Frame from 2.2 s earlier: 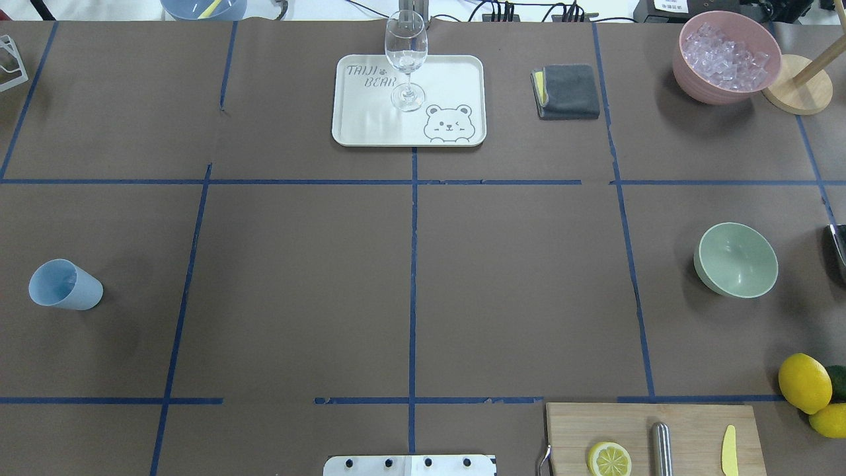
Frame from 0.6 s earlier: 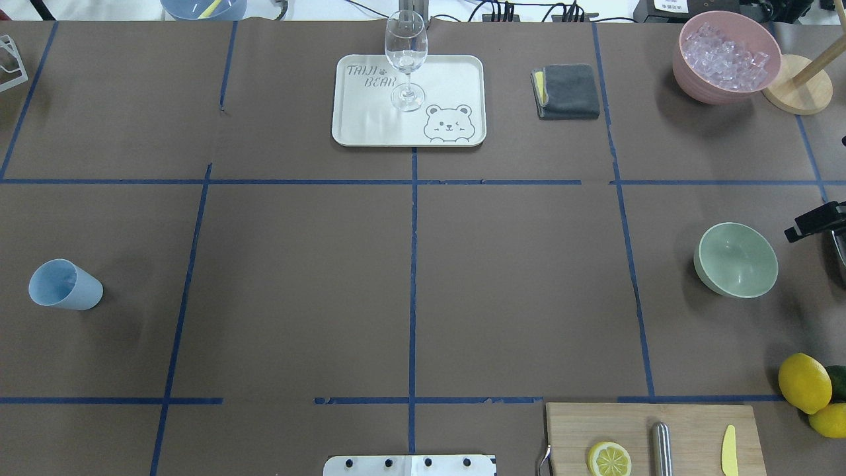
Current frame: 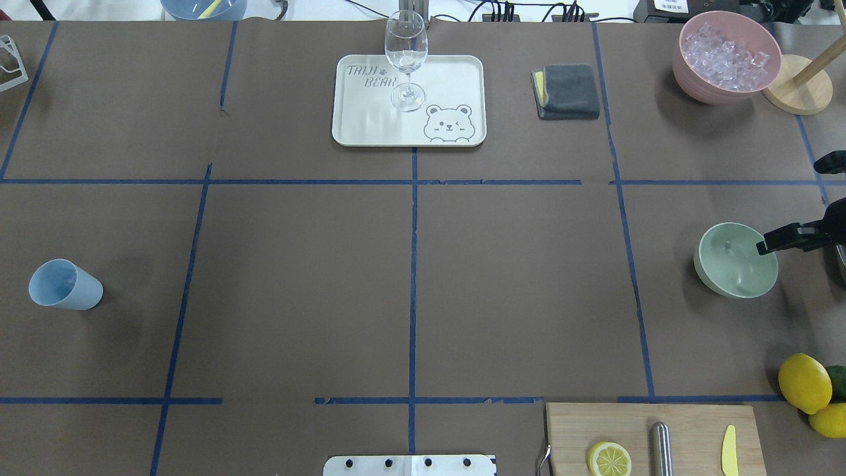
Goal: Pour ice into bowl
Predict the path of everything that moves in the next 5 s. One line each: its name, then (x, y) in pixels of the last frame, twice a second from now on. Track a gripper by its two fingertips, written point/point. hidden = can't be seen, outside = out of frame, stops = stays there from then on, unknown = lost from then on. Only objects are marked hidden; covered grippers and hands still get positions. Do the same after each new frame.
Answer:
green bowl: (735, 260) (735, 260) (654, 241) (560, 226) (458, 242) (355, 257) (351, 262) (352, 267) stops
robot's left gripper: outside outside outside outside outside outside/(17, 173) (51, 185)/(96, 200) (49, 242)/(101, 248) (11, 270)/(56, 277) outside/(33, 283) outside/(44, 294)
robot's right gripper: (756, 254)/(796, 251) (748, 263)/(771, 262) (719, 249)/(722, 249) (568, 241)/(571, 242) (401, 262)/(404, 263) (382, 279)/(386, 281) (373, 271)/(395, 282) (385, 221)/(429, 246) (394, 210)/(438, 236) (397, 202)/(441, 228) (398, 194)/(441, 221)

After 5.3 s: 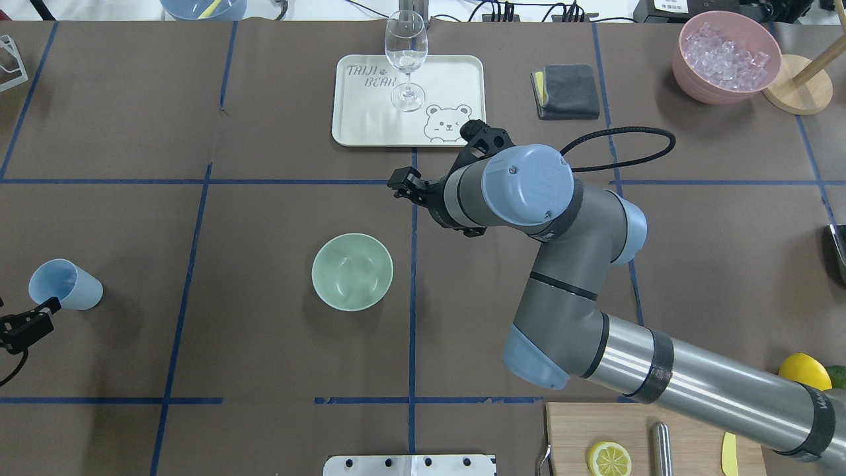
light blue cup: (66, 286) (66, 286) (66, 286) (65, 284) (64, 282) (62, 279) (74, 273) (87, 267) (156, 254) (224, 242) (260, 245)
ice cubes: hidden hidden hidden hidden hidden hidden hidden hidden hidden (227, 242) (261, 244)
robot's left gripper: (5, 300)/(58, 303) (28, 300)/(80, 304) (38, 298)/(89, 302) (48, 298)/(99, 302) (43, 284)/(94, 286) (45, 274)/(96, 274) (56, 271)/(95, 271) (102, 256)/(137, 263) (173, 235)/(210, 248) (215, 223)/(252, 241) (262, 221)/(295, 242)
robot's right gripper: (401, 194)/(445, 221) (403, 194)/(447, 221) (404, 192)/(448, 220) (408, 193)/(452, 221) (408, 190)/(452, 219) (408, 189)/(453, 218) (408, 189)/(452, 217) (410, 189)/(455, 218) (419, 188)/(464, 218) (431, 191)/(475, 220) (456, 186)/(499, 214)

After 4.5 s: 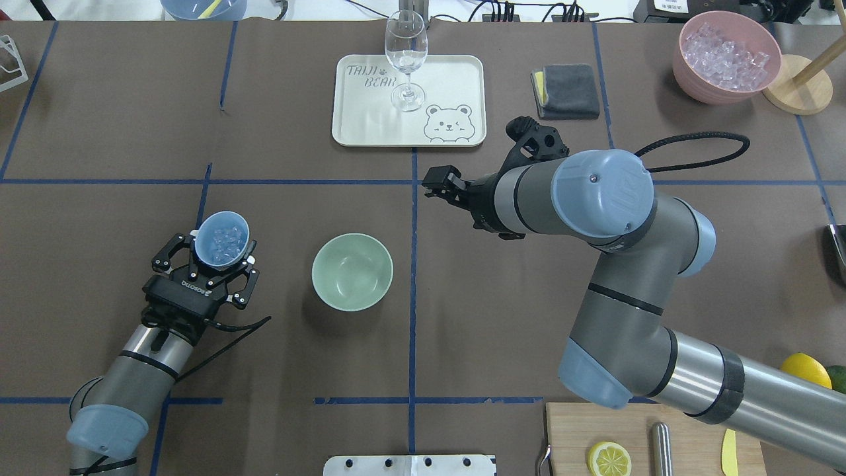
light blue cup: (223, 242) (260, 245) (287, 253) (296, 271) (302, 278) (304, 264) (305, 251) (300, 247) (294, 246) (286, 246) (278, 246)
ice cubes: (226, 242) (260, 244) (283, 246) hidden hidden hidden (354, 276) stops
robot's left gripper: (214, 223)/(251, 241) (261, 220)/(295, 242) (267, 222)/(290, 245) (283, 247)/(293, 268) (303, 251)/(300, 268) (306, 230)/(297, 246) (309, 224)/(295, 239) (298, 218)/(293, 236) (287, 216)/(295, 236) (268, 214)/(288, 234) (258, 216)/(283, 235)
robot's right gripper: (430, 191)/(474, 220) (456, 186)/(499, 215) (466, 172)/(509, 202) (478, 167)/(519, 198) (491, 166)/(532, 196) (492, 163)/(533, 195) (494, 160)/(535, 192) (498, 154)/(538, 186) stops

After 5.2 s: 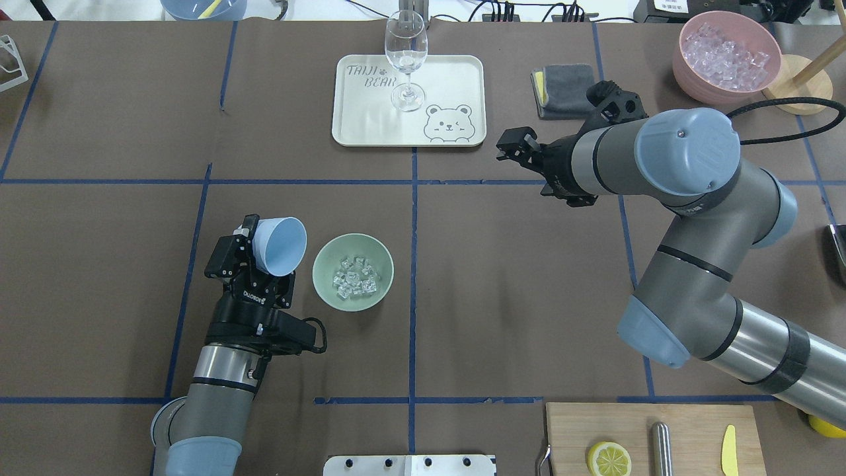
light blue cup: (275, 246) (245, 253) (198, 261) (127, 264) (93, 267) (76, 252) (73, 221) (83, 150) (91, 91) (65, 115) (44, 151)
robot's left gripper: (254, 217)/(281, 236) (235, 225)/(264, 244) (176, 233)/(208, 251) (96, 237)/(132, 254) (60, 240)/(107, 257) (55, 238)/(104, 254) (46, 188)/(98, 204) (59, 98)/(107, 123) (76, 56)/(120, 88) (66, 105)/(107, 129) (10, 134)/(53, 144)

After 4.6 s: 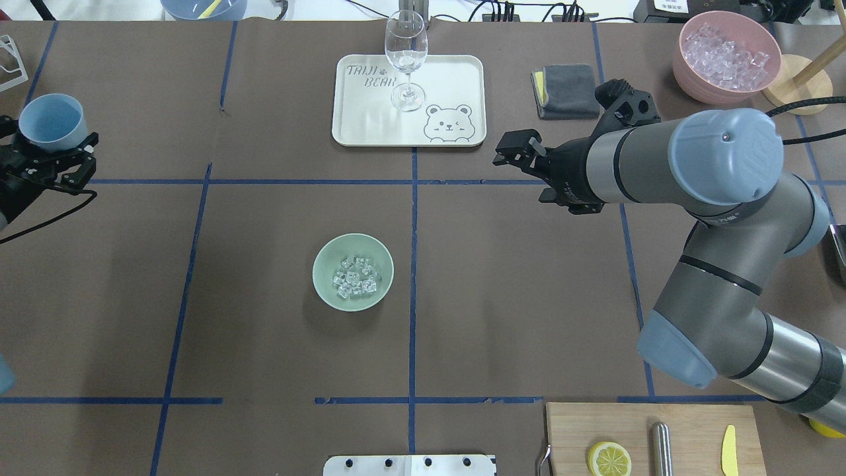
light blue cup: (57, 124) (40, 160) (38, 198) (56, 236) (58, 260) (58, 265) (61, 269) (61, 274) stops
robot's left gripper: (53, 115)/(95, 136) (3, 141)/(46, 149) (43, 201)/(80, 205) (57, 235)/(93, 239) (56, 252)/(94, 256) (56, 258)/(93, 262) (59, 262)/(96, 267) (48, 267)/(98, 274) (23, 276)/(74, 289) outside/(47, 322) outside/(4, 331)

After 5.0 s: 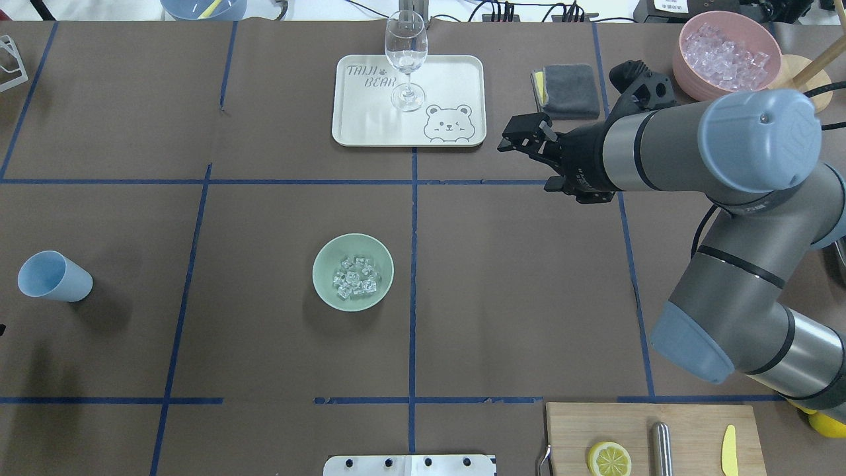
green bowl: (353, 271) (353, 271) (353, 271) (353, 271) (353, 271) (353, 271) (353, 271) (353, 271) (366, 268) (452, 250) (539, 232)
ice cubes: (354, 276) (354, 276) (354, 276) (354, 276) (354, 276) (354, 276) (354, 276) (354, 276) (366, 274) (448, 258) (529, 242)
robot's left gripper: outside/(3, 328) outside/(8, 277) outside/(1, 213) outside/(0, 176) outside stops
robot's right gripper: (503, 146)/(545, 182) (510, 138)/(552, 175) (521, 127)/(565, 162) (555, 118)/(601, 144) (525, 151)/(572, 173) (430, 227)/(477, 248) (377, 264)/(424, 282) (367, 268)/(411, 284) (379, 278)/(387, 281) (403, 261)/(406, 262) (553, 238)/(555, 239)

